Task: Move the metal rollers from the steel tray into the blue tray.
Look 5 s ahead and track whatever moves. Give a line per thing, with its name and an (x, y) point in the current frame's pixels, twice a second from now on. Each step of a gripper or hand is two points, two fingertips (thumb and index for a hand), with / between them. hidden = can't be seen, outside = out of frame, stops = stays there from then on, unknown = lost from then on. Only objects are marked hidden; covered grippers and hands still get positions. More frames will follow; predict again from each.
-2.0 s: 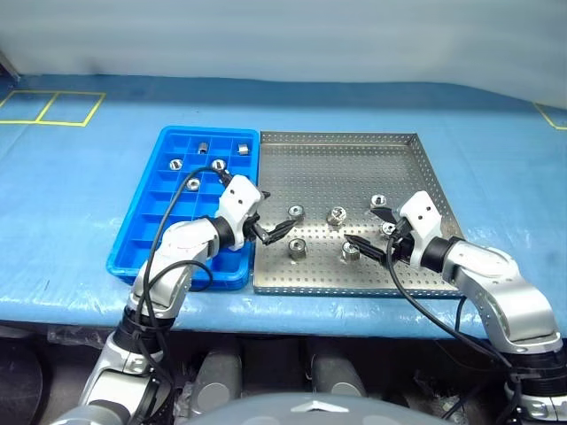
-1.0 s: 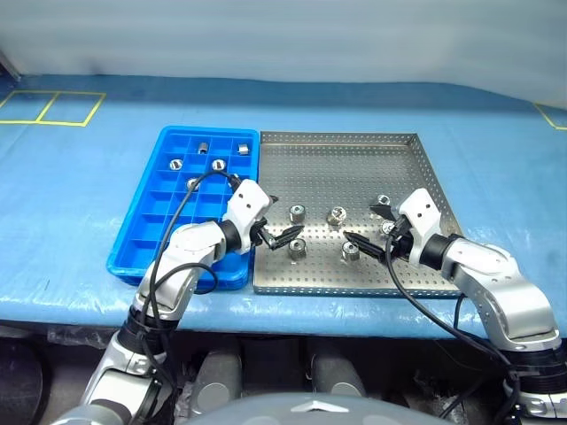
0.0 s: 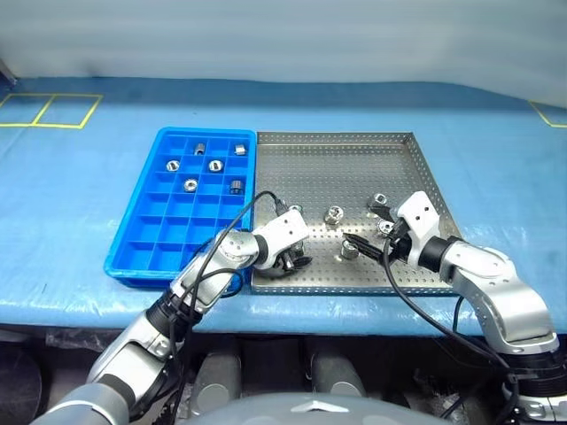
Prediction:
metal roller: (296, 249) (291, 237) (280, 191) hidden hidden (156, 209) (156, 209) (159, 207) (163, 205) hidden (189, 196)
metal roller: (295, 213) (295, 213) (298, 214) (302, 214) (299, 213) (295, 213) (281, 210) (252, 204) (224, 199) (185, 217) (165, 239)
metal roller: (350, 250) (350, 250) (353, 251) (357, 251) (354, 250) (350, 248) (348, 248) hidden hidden hidden (374, 262)
metal roller: (377, 202) (377, 201) (377, 201) hidden hidden (375, 200) (374, 199) hidden hidden (396, 211) (407, 216)
left gripper: (296, 236)/(312, 259) (292, 230)/(306, 243) (263, 183)/(279, 192) (181, 185)/(198, 186) (226, 191)/(246, 195) (271, 196)/(295, 204) (279, 201)/(299, 210) (251, 197)/(269, 205) (224, 192)/(240, 199) (182, 211)/(200, 215) (161, 232)/(182, 234)
right gripper: (343, 233)/(369, 208) (338, 232)/(363, 207) (325, 235)/(349, 208) (320, 238)/(343, 210) (327, 239)/(351, 211) (334, 239)/(359, 212) (330, 239)/(355, 211) (315, 240)/(338, 209) (301, 240)/(321, 207) (292, 241)/(309, 207) (287, 243)/(303, 207)
white-gloved human hand: outside outside outside outside outside (556, 310)/(551, 294) (545, 299)/(537, 280) (543, 304)/(532, 281) (541, 309)/(528, 283) (553, 327)/(541, 298) (563, 341)/(552, 312)

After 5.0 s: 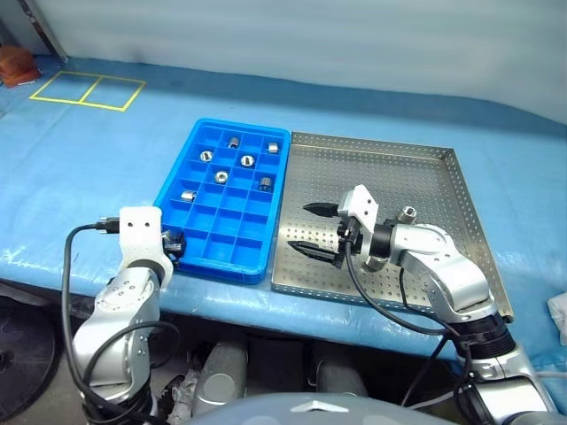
metal roller: (189, 196) (184, 197) (160, 207) (150, 212) (148, 213) (149, 213) (148, 212) (149, 212) (148, 212) (159, 207) (166, 204)
metal roller: (165, 239) (161, 246) (142, 260) (133, 265) (131, 266) (132, 265) (131, 266) (132, 264) (131, 266) (138, 259) hidden
metal roller: hidden (353, 225) (337, 214) (320, 198) hidden (280, 213) (279, 218) (284, 216) (291, 192) (227, 192) hidden
metal roller: (374, 262) (370, 260) (355, 251) (347, 247) (346, 246) (346, 246) (345, 245) (345, 245) (345, 245) (352, 248) hidden
metal roller: (407, 216) (404, 214) (381, 205) (370, 200) (368, 199) (368, 198) (368, 198) (368, 198) (368, 198) hidden (386, 205)
left gripper: (161, 232)/(182, 234) (226, 188)/(262, 198) (307, 197)/(329, 216) (307, 203)/(330, 226) (294, 195)/(318, 214) (273, 181)/(299, 193) (276, 206)/(295, 219) (281, 210)/(295, 221) (289, 185)/(307, 195) (223, 187)/(237, 192) (180, 216)/(199, 223)
right gripper: (287, 243)/(303, 207) (308, 240)/(330, 206) (347, 245)/(373, 214) (349, 250)/(375, 217) (346, 251)/(372, 218) (343, 251)/(368, 218) (338, 251)/(365, 219) (338, 248)/(365, 216) (329, 247)/(356, 216) (297, 233)/(322, 199) (298, 243)/(320, 212)
white-gloved human hand: (563, 341)/(552, 312) (546, 291)/(537, 273) (403, 187)/(390, 182) (334, 199)/(324, 187) (390, 220)/(379, 211) (526, 262)/(518, 253) (554, 275)/(544, 261) (554, 276)/(543, 261) (556, 279)/(545, 261) (564, 290)/(556, 273) outside

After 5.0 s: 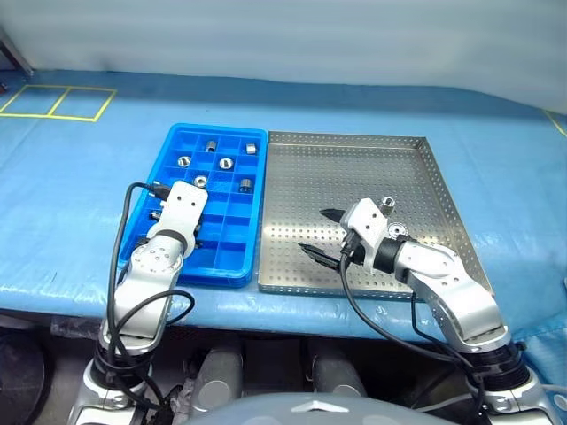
metal roller: (166, 204) (169, 202) (167, 204) (162, 206) (161, 206) (163, 205) (165, 205) (165, 205) (164, 205) (183, 197) (201, 191)
metal roller: hidden hidden (181, 229) (177, 231) (176, 232) (177, 231) (178, 230) (178, 230) (178, 230) hidden (210, 219)
metal roller: hidden (361, 255) (358, 251) (352, 244) (327, 229) (315, 236) (304, 243) (310, 241) (306, 233) (259, 198) (241, 193)
metal roller: (386, 205) (389, 207) hidden hidden hidden hidden (384, 205) (384, 205) (384, 205) (403, 214) (422, 224)
metal roller: (398, 232) hidden hidden hidden hidden hidden (394, 231) (394, 231) (394, 231) (414, 242) (430, 254)
left gripper: (180, 216)/(199, 223) (205, 193)/(239, 201) (256, 190)/(289, 208) (274, 200)/(303, 226) (275, 204)/(302, 232) (259, 204)/(288, 229) (243, 205)/(273, 226) (243, 205)/(273, 227) (234, 209)/(264, 229) (189, 222)/(230, 235) (186, 228)/(227, 239)
right gripper: (298, 243)/(320, 212) (310, 236)/(334, 205) (329, 236)/(356, 209) (333, 248)/(361, 224) (328, 253)/(355, 231) (310, 254)/(334, 231) (291, 256)/(313, 231) (299, 243)/(313, 230) (296, 235)/(309, 222) (250, 204)/(260, 188) (232, 197)/(243, 182)
white-gloved human hand: outside outside outside (356, 245)/(338, 235) (377, 241)/(360, 229) (470, 266)/(456, 252) (563, 292)/(552, 274) (563, 292)/(552, 274) (563, 292)/(552, 274) outside outside

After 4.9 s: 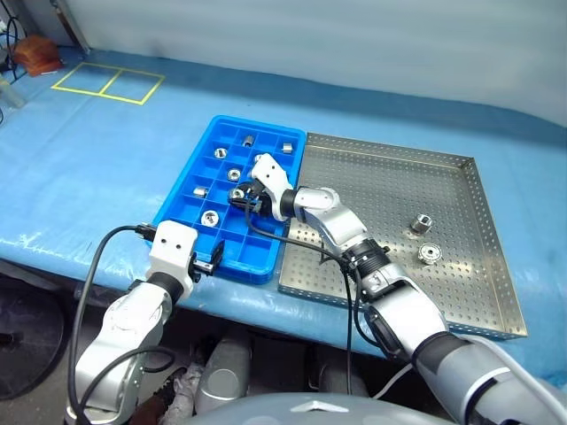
metal roller: (201, 191) (200, 192) (184, 196) (187, 196) (181, 198) (172, 202) (163, 205) stops
metal roller: hidden (175, 239) (162, 245) (164, 244) (159, 247) (151, 252) (144, 257) stops
metal roller: (210, 219) (208, 218) hidden (199, 222) (193, 225) (185, 228) (177, 231) stops
metal roller: (237, 196) (257, 180) (258, 182) (249, 190) (238, 196) (227, 202) (215, 208) stops
metal roller: (422, 224) (421, 224) (406, 216) (408, 217) (401, 215) (391, 210) (380, 206) (382, 205) (342, 226) (332, 233) (331, 231)
metal roller: (430, 254) (429, 254) (415, 245) (417, 246) hidden hidden hidden hidden hidden hidden (401, 233)
left gripper: (182, 230)/(223, 240) (206, 218)/(243, 234) (210, 219)/(246, 236) (204, 222)/(241, 239) (229, 214)/(263, 233) (262, 205)/(292, 227) (294, 195)/(322, 220) (289, 200)/(316, 223) (287, 201)/(315, 223) (274, 201)/(302, 222) (271, 205)/(299, 225)
right gripper: (228, 200)/(239, 185) (248, 184)/(259, 170) (249, 186)/(260, 173) (240, 193)/(252, 180) (274, 197)/(290, 184) (318, 200)/(339, 187) (362, 204)/(388, 190) (365, 204)/(392, 191) (364, 205)/(391, 191) (328, 211)/(356, 200) (316, 229)/(341, 216)
white-gloved human hand: outside outside outside outside outside outside (457, 197)/(442, 189) (398, 192)/(386, 182) (349, 210)/(336, 208) (519, 287)/(511, 271) (558, 362)/(543, 344)

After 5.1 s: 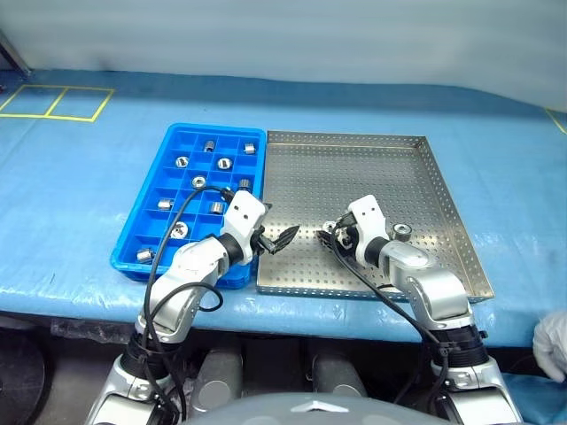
metal roller: (166, 204) (166, 204) (173, 201) (187, 196) (192, 194) (196, 193) (188, 196) (159, 208) stops
metal roller: (145, 255) (145, 255) (151, 251) hidden hidden hidden (165, 245) (141, 260) stops
metal roller: (179, 230) (179, 230) (186, 227) (198, 222) (202, 221) (205, 220) (198, 224) (175, 234) stops
metal roller: (217, 207) (217, 207) (224, 206) (236, 203) (241, 203) (244, 203) hidden (213, 210) stops
metal roller: (330, 231) (334, 220) (270, 220) (243, 222) (231, 232) (226, 246) hidden hidden hidden hidden hidden
metal roller: (401, 233) (400, 233) (412, 239) (427, 251) (433, 256) (436, 255) hidden hidden (400, 241) (405, 249) (414, 245)
left gripper: (271, 205)/(299, 226) (267, 210)/(294, 231) (202, 230)/(239, 247) (175, 243)/(216, 258) (180, 243)/(220, 258) (193, 239)/(232, 256) (263, 208)/(296, 227) (304, 209)/(330, 236) (299, 214)/(325, 239) (299, 215)/(324, 241) (303, 220)/(329, 245)
right gripper: (315, 233)/(339, 220) (318, 221)/(337, 212) (254, 228)/(269, 210) (228, 232)/(244, 213) (217, 243)/(233, 222) (219, 235)/(236, 209) (319, 208)/(343, 196) (365, 231)/(385, 220) (376, 229)/(398, 217) (385, 219)/(408, 209) (392, 236)/(415, 225)

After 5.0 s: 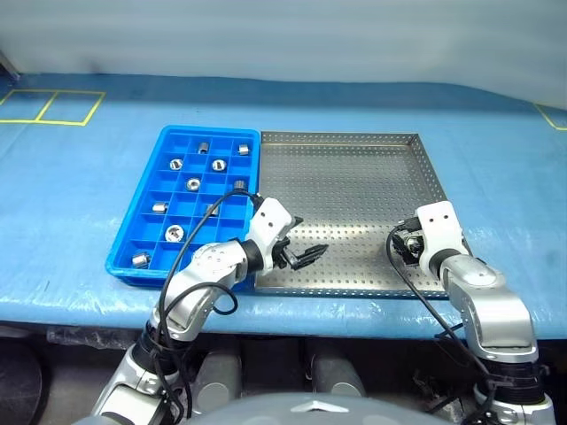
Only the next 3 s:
metal roller: (159, 208) (159, 208) (164, 205) (180, 199) (183, 197) (184, 197) (170, 203)
metal roller: (141, 260) (141, 260) (144, 256) (157, 248) (160, 246) (162, 245) (150, 253)
metal roller: (175, 234) (175, 234) (177, 231) hidden hidden hidden (184, 228)
metal roller: (213, 210) (213, 210) (216, 208) (230, 205) (233, 205) (234, 205) (222, 207)
metal roller: (414, 245) (409, 243) (316, 208) (267, 201) (259, 214) (252, 231) hidden
left gripper: (303, 220)/(329, 245) (301, 220)/(327, 245) (235, 212)/(267, 231) (198, 222)/(236, 237) (206, 227)/(243, 245) (219, 222)/(255, 241) (267, 192)/(298, 212)
right gripper: (392, 236)/(415, 225) (397, 243)/(413, 231) (300, 211)/(318, 199) (253, 207)/(268, 192) (245, 220)/(260, 205) (249, 209)/(270, 187) (330, 202)/(358, 183)

